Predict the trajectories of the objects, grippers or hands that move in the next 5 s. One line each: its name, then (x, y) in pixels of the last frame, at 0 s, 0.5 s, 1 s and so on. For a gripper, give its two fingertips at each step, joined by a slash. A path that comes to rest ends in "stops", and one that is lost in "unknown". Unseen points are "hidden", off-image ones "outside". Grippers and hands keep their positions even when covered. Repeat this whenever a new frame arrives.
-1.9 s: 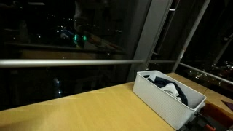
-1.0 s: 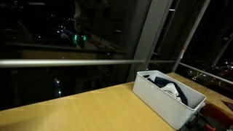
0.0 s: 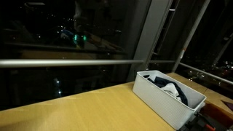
dark blue garment: (167, 90) (167, 90) (167, 90) (167, 90) (167, 90) (167, 90) (167, 91) (166, 88) (164, 79) (160, 60) (151, 43)
white towel: (171, 92) (171, 92) (171, 92) (171, 92) (171, 93) (171, 93) (171, 94) (175, 89) (177, 79) (175, 60) (177, 38)
gripper: (231, 45)/(223, 44) (220, 43)/(213, 43) (188, 51)/(181, 52) (170, 73)/(164, 75) (165, 86)/(159, 90) (162, 94)/(158, 97) (160, 93)/(159, 94) (167, 86)/(166, 87) (172, 64)/(172, 65) (173, 31)/(173, 32) outside

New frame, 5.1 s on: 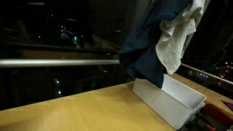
dark blue garment: (150, 41) (134, 38) (108, 45) (107, 61) (123, 70) (118, 83) (117, 97) (118, 106) stops
white towel: (177, 35) (168, 24) (147, 29) (143, 41) (142, 59) (136, 82) (137, 104) (141, 119) stops
gripper: outside outside outside outside (139, 30)/(139, 31) (134, 58)/(134, 59) (132, 81)/(132, 83) (145, 71)/(144, 77) (166, 58)/(165, 64) (169, 71)/(167, 76) (174, 90)/(174, 96)

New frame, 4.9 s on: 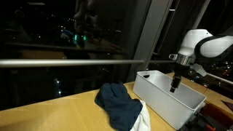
brown plush toy: hidden hidden hidden hidden (170, 91) (164, 75) (154, 58) (142, 80) (133, 96) stops
red plush radish with green leaves: hidden hidden hidden hidden (158, 87) (153, 84) (147, 79) (146, 79) stops
gripper: (172, 86)/(172, 91) (177, 99)/(177, 106) (172, 104)/(171, 111) (169, 109)/(168, 114) (166, 100)/(166, 101) (170, 71)/(170, 72) (154, 58)/(154, 59) (143, 66)/(142, 70) (150, 66)/(148, 72) (157, 69)/(155, 74) (156, 74)/(154, 78)

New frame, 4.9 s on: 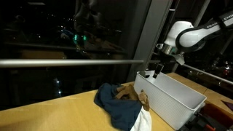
red plush radish with green leaves: (145, 79) (145, 79) (145, 79) (145, 79) (145, 79) (145, 79) (148, 75) (151, 63) (145, 59) (119, 87) (95, 119)
gripper: (157, 73)/(154, 77) (153, 73)/(151, 75) (147, 72)/(145, 72) (146, 77)/(143, 77) (144, 77)/(143, 77) (143, 80)/(142, 80) (146, 74)/(146, 74) (152, 53)/(152, 53) (144, 44)/(145, 44) (129, 56)/(129, 57) (130, 59)/(131, 64)

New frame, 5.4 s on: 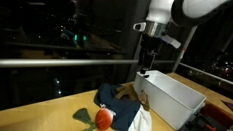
brown plush toy: (133, 96) (133, 96) (133, 96) (134, 96) (134, 97) (135, 97) (135, 97) (135, 97) (134, 96) (139, 74) (160, 56)
gripper: (139, 65)/(142, 73) (138, 76)/(142, 85) (131, 79)/(134, 89) (130, 81)/(131, 89) (132, 84)/(133, 88) (133, 83)/(133, 89) (132, 83)/(133, 90) (132, 90)/(134, 96) (133, 91)/(133, 94) (138, 69)/(138, 70) (160, 49)/(160, 49)

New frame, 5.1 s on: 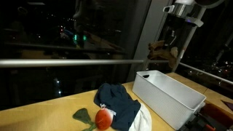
dark blue garment: (118, 106) (118, 106) (118, 106) (118, 106) (118, 106) (117, 106) (117, 104) (118, 99) (125, 86) (143, 62) (157, 46)
white towel: (141, 120) (141, 120) (141, 120) (141, 120) (141, 120) (142, 120) (142, 119) (142, 111) (147, 89) (161, 59) (174, 39)
brown plush toy: (163, 53) (172, 82) (171, 97) stops
gripper: (164, 48)/(164, 49) (179, 54)/(180, 56) (165, 51)/(169, 57) (142, 72)/(149, 84) (132, 91)/(138, 104) (130, 103)/(135, 115) (132, 106)/(134, 113) (136, 97)/(137, 99) (143, 73)/(144, 75) (161, 36)/(162, 37) (193, 7)/(194, 8)

